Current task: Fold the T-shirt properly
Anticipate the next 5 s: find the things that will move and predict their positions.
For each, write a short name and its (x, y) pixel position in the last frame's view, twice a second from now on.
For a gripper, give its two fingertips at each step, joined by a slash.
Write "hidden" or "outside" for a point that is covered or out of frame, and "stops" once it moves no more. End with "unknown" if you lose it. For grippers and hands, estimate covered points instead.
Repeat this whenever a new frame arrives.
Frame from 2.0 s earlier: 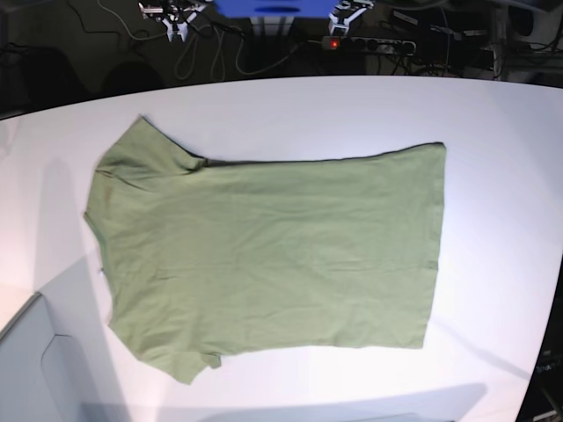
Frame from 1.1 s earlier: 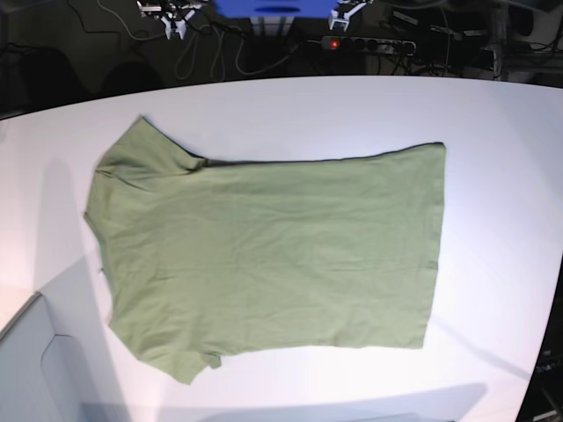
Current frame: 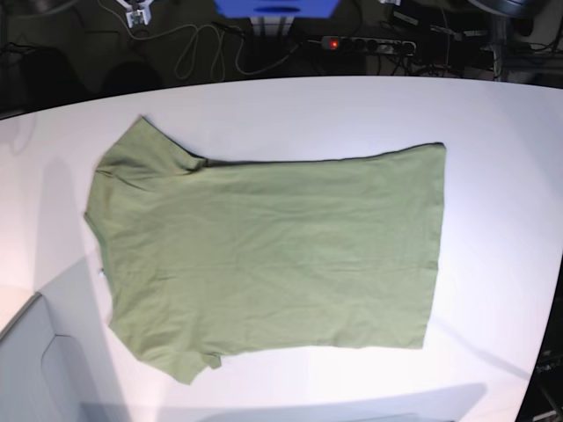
green T-shirt: (257, 252) (257, 252) (257, 252) (257, 252) (257, 252) (257, 252) (258, 251) (259, 251) (258, 248) (256, 233) (254, 218)
robot's left gripper: outside (409, 53)/(409, 53) (457, 121)/(438, 121) (474, 139)/(452, 148) (465, 138)/(443, 147) (455, 141)/(453, 141) (455, 137)/(454, 138) (456, 137)/(455, 137) (456, 137)/(455, 137) (462, 133)/(460, 133) (461, 104)/(460, 105)
robot's right gripper: (146, 2)/(145, 2) (125, 68)/(123, 69) (144, 90)/(110, 104) (137, 93)/(103, 107) (137, 96)/(103, 110) (136, 105)/(102, 119) (134, 120)/(102, 130) (146, 133)/(114, 142) (130, 138)/(129, 139) (119, 122)/(117, 123) (101, 106)/(100, 107)

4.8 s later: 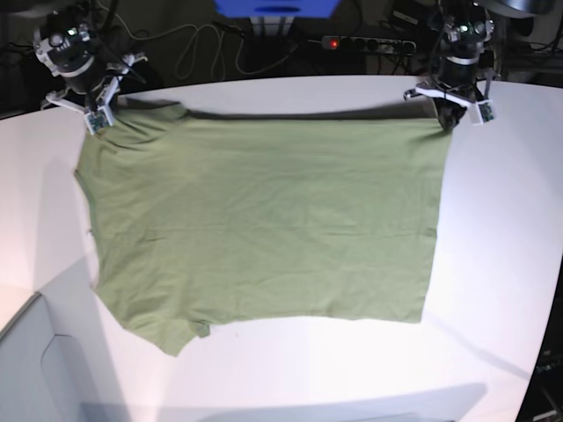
robot's left gripper: (463, 119)/(461, 120) (461, 95)/(459, 95) (464, 131)/(463, 131) (464, 159)/(462, 159) (466, 178)/(465, 178) (465, 185)/(464, 185) (461, 178)/(460, 178) (464, 184)/(460, 186) (465, 194)/(461, 196) (473, 168)/(449, 179) (466, 150)/(443, 161)
robot's right gripper: (104, 116)/(102, 116) (100, 114)/(98, 115) (104, 165)/(102, 166) (117, 192)/(115, 193) (126, 211)/(124, 212) (125, 218)/(124, 218) (126, 216)/(124, 216) (126, 216)/(124, 217) (126, 216)/(124, 216) (138, 214)/(109, 225) (130, 205)/(99, 216)

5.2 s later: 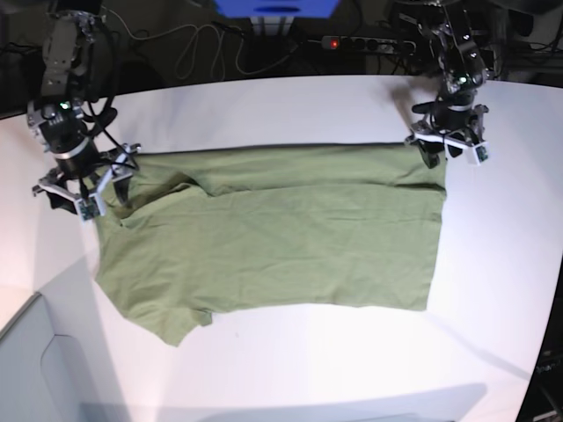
green T-shirt: (259, 230) (259, 230) (258, 230) (259, 225) (259, 207) (254, 191) (252, 178) stops
robot's left gripper: (464, 151)/(444, 160) (451, 154)/(450, 155) (451, 153)/(450, 154) (451, 139)/(450, 139) (450, 118)/(448, 119) (450, 110)/(449, 110) (449, 94)/(448, 95) (449, 94)/(447, 95) (469, 90)/(448, 98) (503, 190)/(480, 200) (465, 245)/(442, 256)
robot's right gripper: (115, 208)/(83, 217) (91, 187)/(62, 191) (93, 177)/(71, 180) (91, 168)/(90, 169) (85, 165)/(83, 166) (76, 149)/(74, 150) (75, 128)/(74, 129) (77, 121)/(75, 121) (79, 127)/(52, 138) (81, 166)/(52, 176) (83, 150)/(55, 160)

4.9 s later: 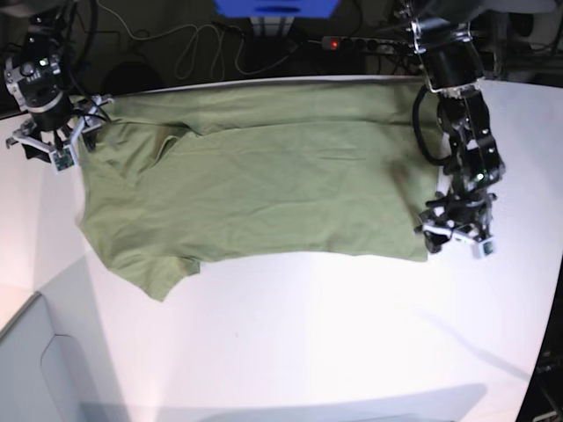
green T-shirt: (252, 177) (252, 177) (251, 176) (251, 176) (251, 176) (251, 175) (252, 175) (256, 173) (262, 163) (262, 152) (258, 147)
robot's left gripper: (470, 240)/(447, 251) (454, 254)/(431, 262) (443, 255)/(443, 255) (443, 249)/(443, 249) (445, 256)/(444, 256) (443, 253)/(443, 253) (444, 254)/(443, 254) (459, 251)/(458, 251) (462, 234)/(462, 234) (472, 218)/(472, 218) (462, 187)/(462, 187)
robot's right gripper: (82, 156)/(54, 165) (83, 148)/(55, 158) (80, 174)/(51, 182) (83, 248)/(55, 252) (138, 310)/(111, 312) (162, 288)/(137, 291) (150, 292)/(148, 292) (147, 291)/(146, 292) (129, 266)/(127, 266) (126, 234)/(124, 234) (126, 209)/(124, 209)

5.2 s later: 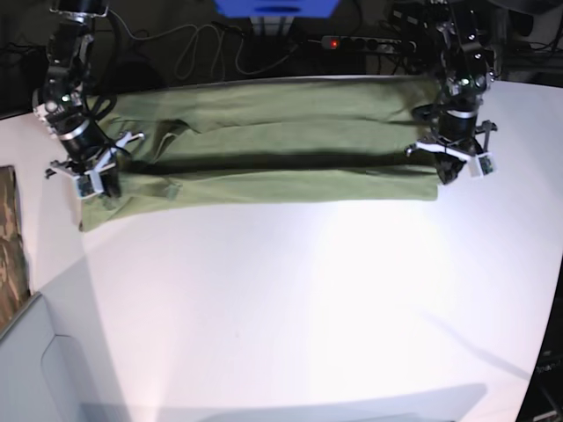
robot's left gripper: (462, 181)/(461, 181) (461, 181)/(460, 181) (458, 179)/(457, 179) (463, 161)/(448, 166) (486, 160)/(471, 166) (486, 157)/(471, 163) (486, 158)/(471, 165) (493, 153)/(478, 160) (505, 147)/(482, 161) (501, 142)/(478, 156) (504, 147)/(481, 160)
robot's right gripper: (111, 201)/(110, 201) (119, 182)/(118, 182) (123, 174)/(116, 176) (128, 184)/(93, 195) (155, 196)/(123, 206) (174, 161)/(144, 176) (167, 157)/(135, 177) (108, 174)/(76, 180) (111, 152)/(80, 158) (147, 159)/(115, 167) (153, 149)/(123, 157)

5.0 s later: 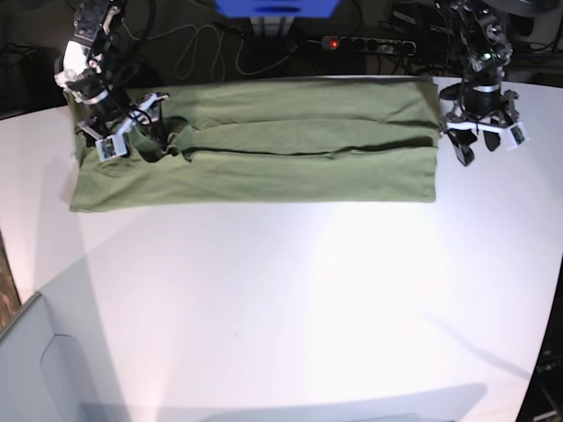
green T-shirt: (254, 143) (254, 143) (254, 143) (254, 143) (254, 143) (246, 144) (234, 145) (206, 146) (195, 146) stops
robot's left gripper: (504, 147)/(481, 160) (480, 141)/(456, 153) (466, 143)/(442, 153) (463, 135)/(440, 146) (448, 139)/(436, 145) (444, 143)/(442, 144) (406, 169)/(404, 169) (281, 158)/(278, 158) (226, 152)/(224, 151) (221, 157)/(218, 156) (228, 159)/(211, 152)

